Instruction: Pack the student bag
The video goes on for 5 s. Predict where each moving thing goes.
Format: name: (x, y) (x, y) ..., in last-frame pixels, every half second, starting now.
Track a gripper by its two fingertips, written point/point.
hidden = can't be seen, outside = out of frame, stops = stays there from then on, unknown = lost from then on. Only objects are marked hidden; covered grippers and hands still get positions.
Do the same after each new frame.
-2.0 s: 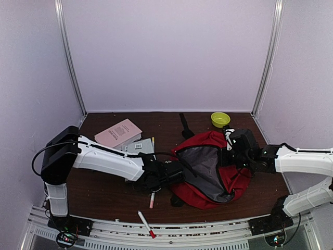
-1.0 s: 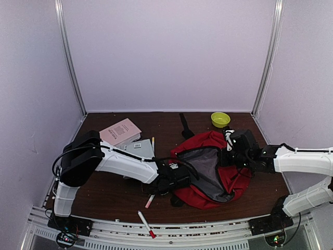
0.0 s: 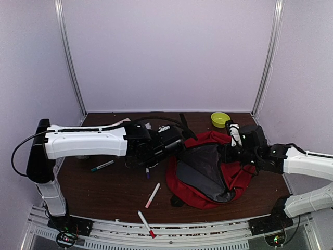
red backpack: (210, 170) (211, 165) (208, 158) (209, 159) (209, 161) (210, 162) (209, 163) (207, 164) (206, 165) stops
grey notebook: (136, 144) (142, 130) (152, 143) (165, 150) (179, 156) (193, 163) (194, 162) (196, 160) (194, 164) stops
robot's left gripper: (143, 136)/(145, 140) (134, 113)/(138, 117) (137, 126)/(140, 130) (144, 127)/(147, 131) (166, 148)/(168, 153) (188, 171)/(187, 175) (197, 159)/(195, 163) (200, 155)/(198, 158) (199, 146)/(193, 166) (196, 124)/(197, 153) (157, 113)/(171, 139)
robot's right gripper: (219, 148)/(219, 148) (217, 131)/(218, 131) (204, 112)/(205, 112) (194, 115)/(194, 115) (198, 115)/(199, 115) (201, 123)/(202, 123) (205, 125)/(205, 125) (208, 127)/(208, 127) (208, 128)/(208, 128) (212, 126)/(212, 126) (224, 127)/(224, 127)

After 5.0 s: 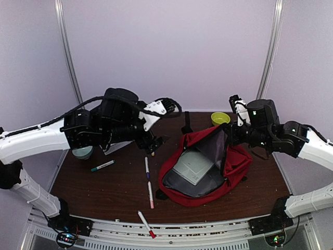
robot's left gripper: (153, 113)/(168, 137) (105, 119)/(124, 123) (97, 127)/(113, 121) (98, 140)/(114, 133) (98, 142)/(113, 135) (98, 146)/(113, 139) (99, 140)/(113, 133) (109, 137)/(122, 133) (104, 130)/(121, 127) (98, 131)/(113, 127) (96, 139)/(110, 132)
robot's right gripper: (225, 127)/(225, 127) (226, 139)/(226, 139) (222, 155)/(222, 155) (216, 160)/(217, 160) stops

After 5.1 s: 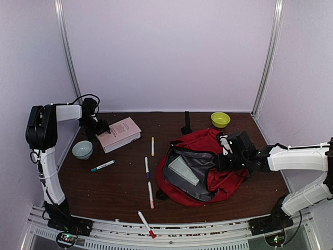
pink book: (119, 134) (126, 132) (137, 132) (137, 132) (137, 132) (137, 131) (137, 131) (137, 131) (137, 131) (139, 131) (141, 130)
robot's left gripper: (97, 140)/(110, 133) (106, 137)/(112, 133) (119, 140)/(125, 137) (106, 124)/(120, 123) (111, 136)/(124, 133) (116, 138)/(124, 132) (113, 137)/(120, 129) (112, 133)/(119, 126) (114, 133)/(120, 125) (115, 133)/(120, 126) (119, 130)/(120, 129)

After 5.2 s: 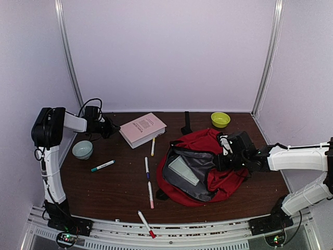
pink book: (143, 130) (141, 136) (138, 145) (137, 145) (137, 145) (138, 144) (139, 143) (141, 144) (145, 147) (147, 149) (147, 150)
white marker with yellow cap: (153, 146) (158, 147) (165, 148) hidden hidden hidden hidden hidden hidden hidden hidden
robot's left gripper: (120, 129)/(120, 128) (117, 141)/(117, 141) (114, 163)/(114, 163) (105, 147)/(119, 144) (107, 144)/(120, 140) (114, 151)/(126, 147) (124, 151)/(132, 144) (125, 146)/(131, 139) (128, 134)/(132, 131) (120, 161)/(130, 160) (120, 147)/(136, 148)
robot's right gripper: (214, 160)/(214, 160) (214, 160)/(214, 160) (214, 160)/(215, 160) (204, 150)/(211, 149) (156, 136)/(170, 135) (140, 144)/(151, 145) (146, 153)/(152, 154) (151, 149)/(153, 149) (145, 162)/(146, 163) (134, 162)/(134, 162) (150, 147)/(152, 147)

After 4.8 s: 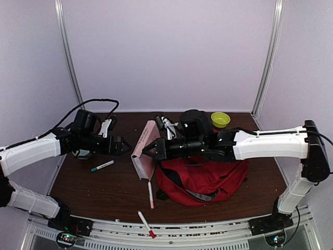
pink book: (147, 150) (148, 150) (151, 150) (146, 146) (133, 133) (130, 147) (139, 156) (147, 171) (164, 182) (182, 177) (194, 167)
robot's left gripper: (117, 149)/(132, 149) (128, 152)/(145, 155) (142, 162)/(150, 163) (137, 158)/(141, 159) (120, 147)/(123, 148) (116, 165)/(118, 167) (121, 173)/(123, 174) (127, 186)/(128, 187) (145, 194)/(146, 195) (168, 187)/(170, 186) (183, 174)/(186, 173)
robot's right gripper: (144, 151)/(146, 151) (174, 153)/(186, 150) (195, 163)/(208, 160) (183, 167)/(204, 159) (173, 177)/(189, 168) (176, 170)/(177, 170) (185, 153)/(186, 153) (196, 141)/(196, 140) (195, 131)/(195, 131) (193, 132)/(193, 132) (195, 134)/(196, 134)

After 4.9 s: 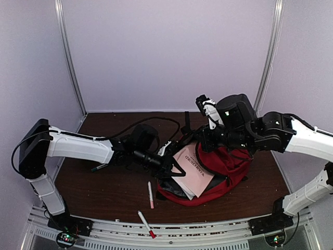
pink book: (193, 168) (199, 161) (201, 160) (198, 164) (195, 168) (192, 172) (189, 173) stops
robot's left gripper: (182, 175)/(184, 174) (190, 166)/(192, 164) (192, 164)/(199, 160) (182, 164)/(196, 157) (167, 166)/(187, 170) (155, 159)/(174, 171) (152, 168)/(165, 186) (150, 180)/(160, 197) (141, 191)/(155, 200) (146, 193)/(158, 198) (139, 186)/(149, 191)
robot's right gripper: (195, 133)/(195, 133) (192, 137)/(193, 137) (192, 139)/(192, 139) (194, 140)/(194, 140) (193, 139)/(193, 139) (193, 139)/(194, 138) (191, 140)/(191, 140) (196, 152)/(196, 151) (195, 152)/(196, 152) (198, 153)/(198, 153) (196, 155)/(196, 155)

